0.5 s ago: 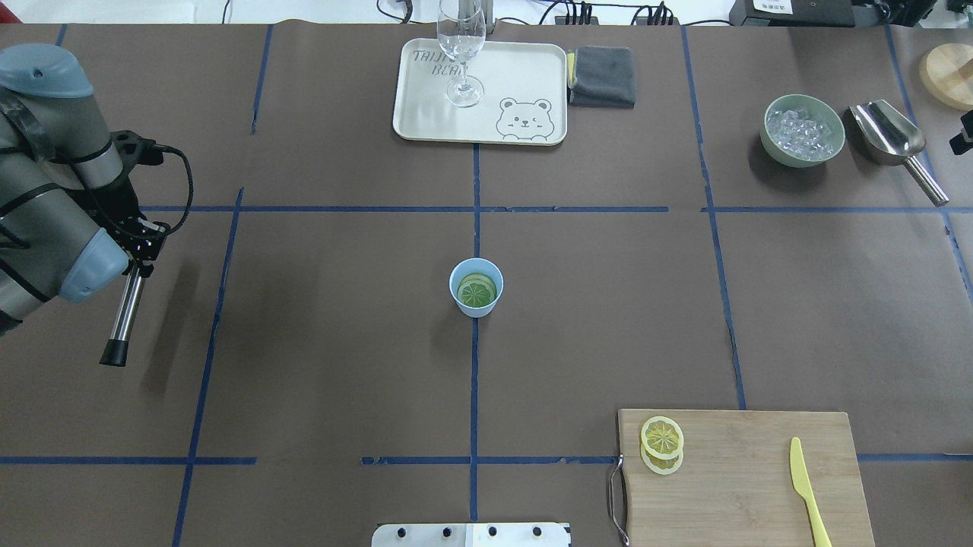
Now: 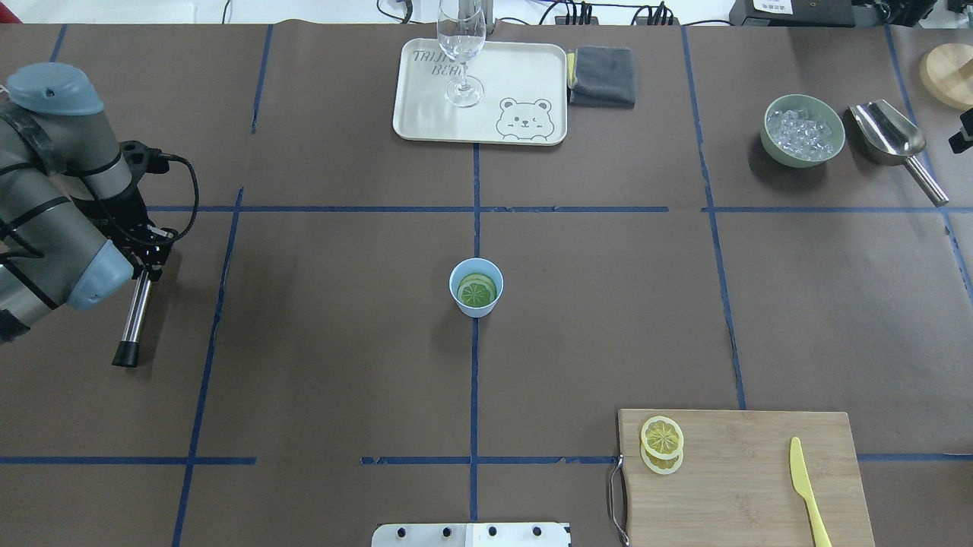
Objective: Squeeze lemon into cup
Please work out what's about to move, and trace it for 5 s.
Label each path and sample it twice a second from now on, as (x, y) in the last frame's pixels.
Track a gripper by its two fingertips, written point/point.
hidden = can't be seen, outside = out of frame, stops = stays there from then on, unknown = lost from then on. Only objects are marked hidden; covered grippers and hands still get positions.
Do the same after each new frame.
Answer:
robot's left gripper: (139, 277)/(156, 278) (120, 271)/(169, 276) (99, 219)/(159, 225) (4, 126)/(66, 139) outside outside outside outside outside stops
robot's right gripper: (956, 147)/outside (956, 147)/outside (957, 148)/outside (964, 161)/outside outside outside outside stops

